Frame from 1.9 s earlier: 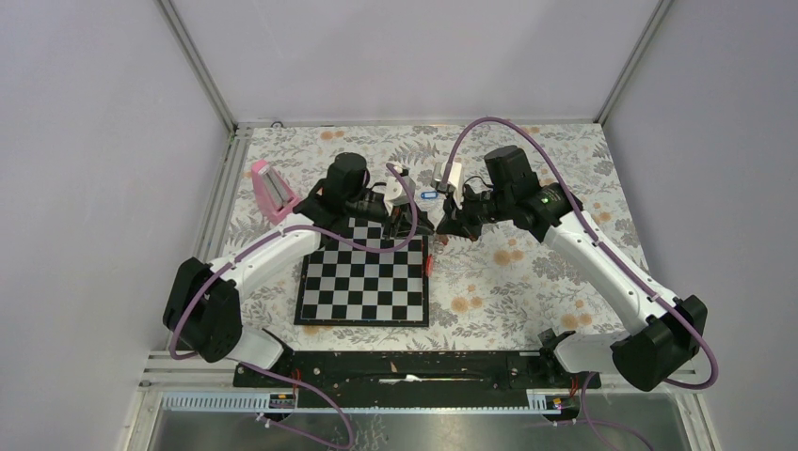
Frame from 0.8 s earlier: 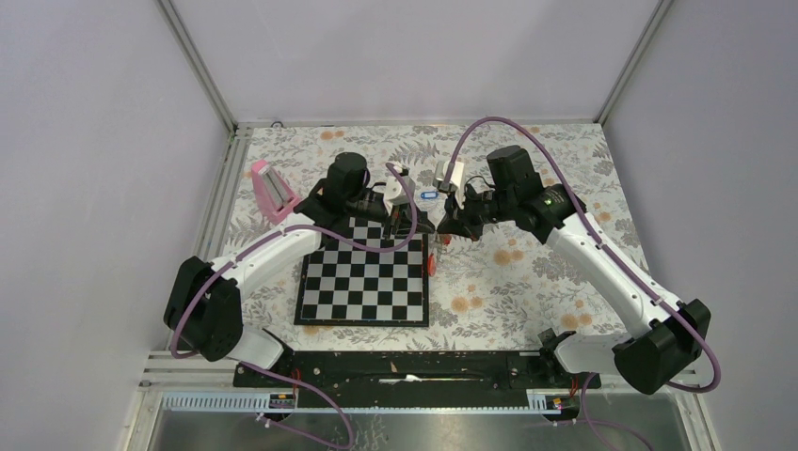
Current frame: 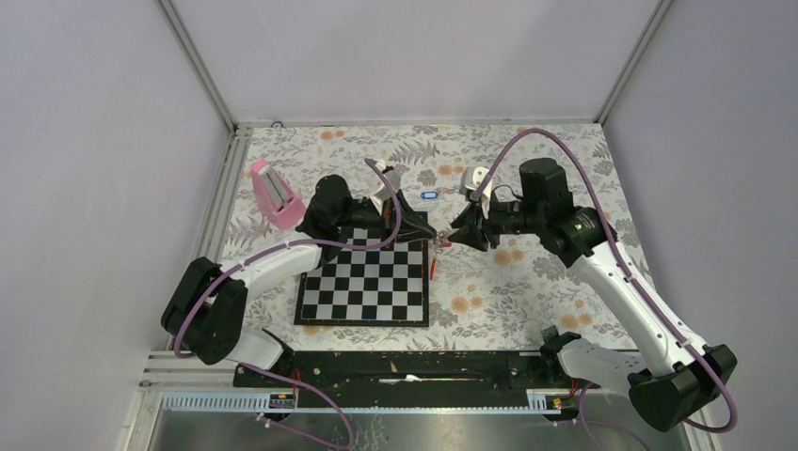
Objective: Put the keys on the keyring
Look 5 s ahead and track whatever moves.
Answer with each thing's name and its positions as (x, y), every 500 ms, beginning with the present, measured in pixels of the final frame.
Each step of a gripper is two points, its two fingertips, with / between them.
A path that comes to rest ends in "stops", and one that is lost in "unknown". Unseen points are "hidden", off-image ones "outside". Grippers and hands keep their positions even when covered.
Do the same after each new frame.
robot's left gripper: (437, 234)/(437, 234) (437, 234)/(437, 234) (437, 232)/(437, 232) (438, 227)/(438, 227) (437, 227)/(437, 227) (437, 227)/(437, 227) (437, 228)/(437, 228) (440, 207)/(439, 224) (448, 224)/(446, 240) stops
robot's right gripper: (449, 237)/(451, 225) (448, 246)/(450, 233) (447, 241)/(447, 240) (443, 241)/(443, 240) (444, 233)/(446, 222) (442, 229)/(443, 224) (442, 230)/(442, 230) (450, 227)/(450, 227) stops

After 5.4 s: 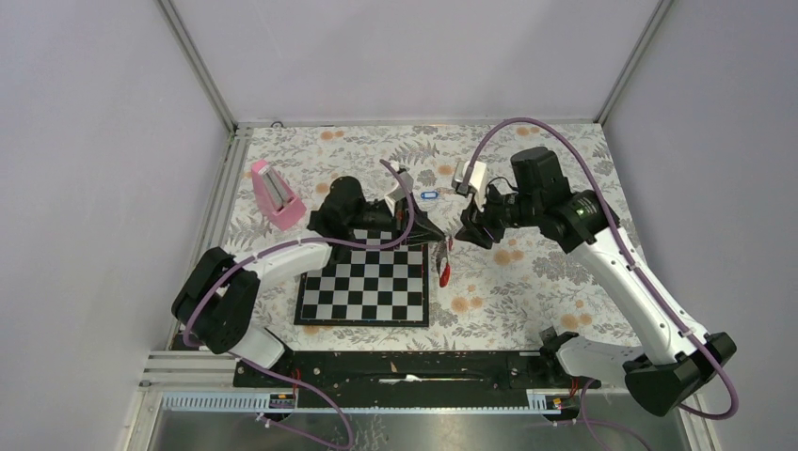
robot's left gripper: (446, 237)/(446, 237) (444, 233)/(444, 233) (444, 233)/(444, 233) (443, 232)/(443, 232) (447, 222)/(447, 233) (452, 218)/(451, 230) (455, 225)/(454, 232) (456, 229)/(455, 230) (455, 232)/(455, 232) stops
robot's right gripper: (456, 236)/(461, 219) (451, 236)/(455, 221) (448, 236)/(450, 225) (447, 233)/(447, 233) (452, 232)/(452, 232) (458, 229)/(458, 229) stops

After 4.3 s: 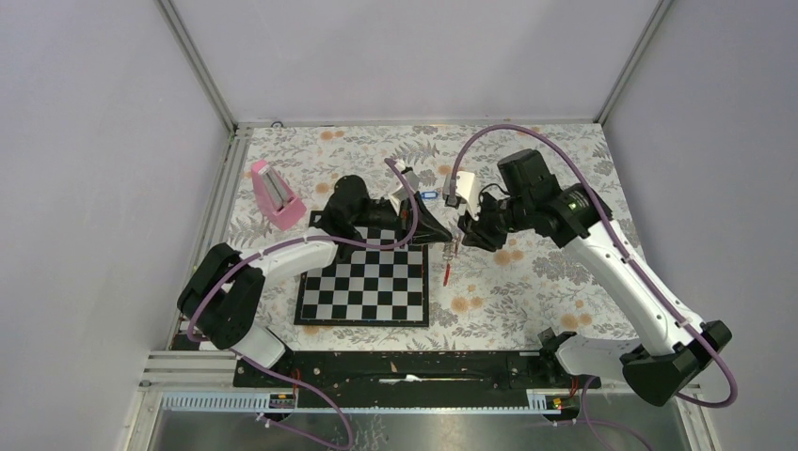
metal keyring holder with red handle: (449, 262) (448, 262) (448, 262) (448, 262) (449, 260) (449, 258) (450, 256) (451, 252) (451, 248) (450, 245) (445, 238)
key with red tag: (456, 247) (456, 246) (455, 245) (455, 244) (454, 244) (455, 240) (457, 236) (458, 232) (459, 229) (458, 227) (452, 226)
robot's left gripper: (453, 238)/(453, 238) (453, 236)/(453, 236) (453, 235)/(453, 235) (453, 235)/(453, 235) (453, 235)/(453, 235) (453, 233)/(453, 233) (453, 229)/(453, 229) (453, 224)/(453, 224) (451, 220)/(451, 220) (451, 215)/(451, 215) (447, 209)/(447, 209)
robot's right gripper: (463, 242)/(465, 232) (461, 249)/(463, 234) (461, 244)/(462, 230) (460, 240)/(460, 234) (459, 239)/(459, 239) (459, 239)/(459, 239) (458, 237)/(458, 237) (458, 231)/(458, 231) (457, 228)/(457, 228) (456, 226)/(456, 226) (455, 234)/(457, 229)

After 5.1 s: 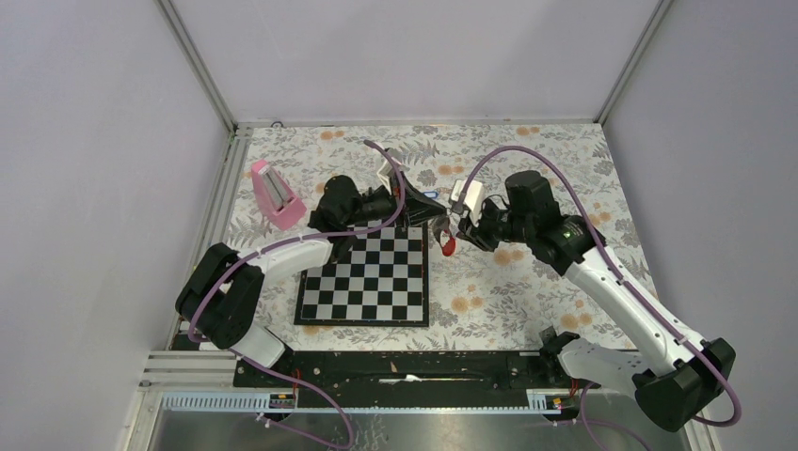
metal keyring holder with red handle: (443, 235) (446, 252) (446, 253) (445, 254) (450, 254) (455, 254) (454, 256) (453, 257) (453, 258) stops
key with red tag: (449, 225) (449, 235) (449, 239) (449, 242) (456, 242) (461, 243) (460, 245) stops
robot's left gripper: (446, 209)/(446, 209) (446, 222)/(446, 222) (447, 228)/(447, 228) (447, 230)/(447, 230) (447, 231)/(447, 233) (451, 221)/(450, 236) (458, 230)/(457, 240) (458, 234)/(458, 235) stops
robot's right gripper: (457, 234)/(460, 227) (455, 225)/(459, 213) (449, 237)/(451, 226) (449, 234)/(450, 232) (452, 235)/(452, 235) (461, 233)/(461, 233) (461, 236)/(461, 236) (461, 236)/(461, 236) (461, 237)/(466, 221) (462, 252)/(465, 236) (462, 249)/(463, 235)

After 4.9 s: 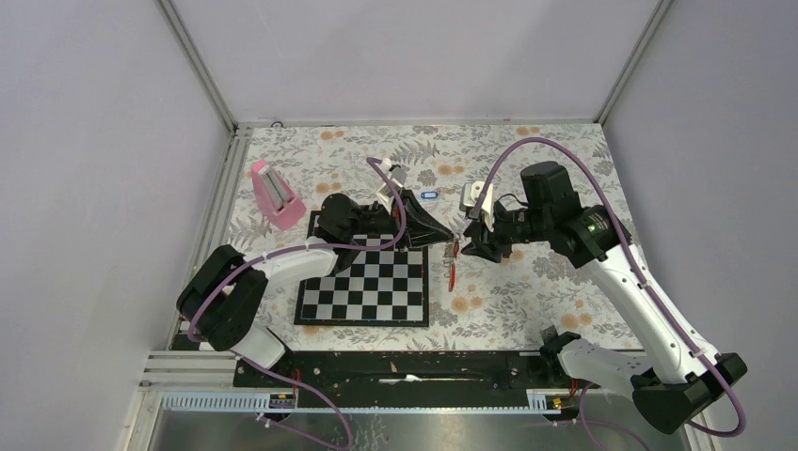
robot's right gripper: (462, 250)/(464, 235) (460, 239)/(460, 238) (459, 232)/(459, 232) (457, 229)/(457, 229) (462, 236)/(465, 227) stops

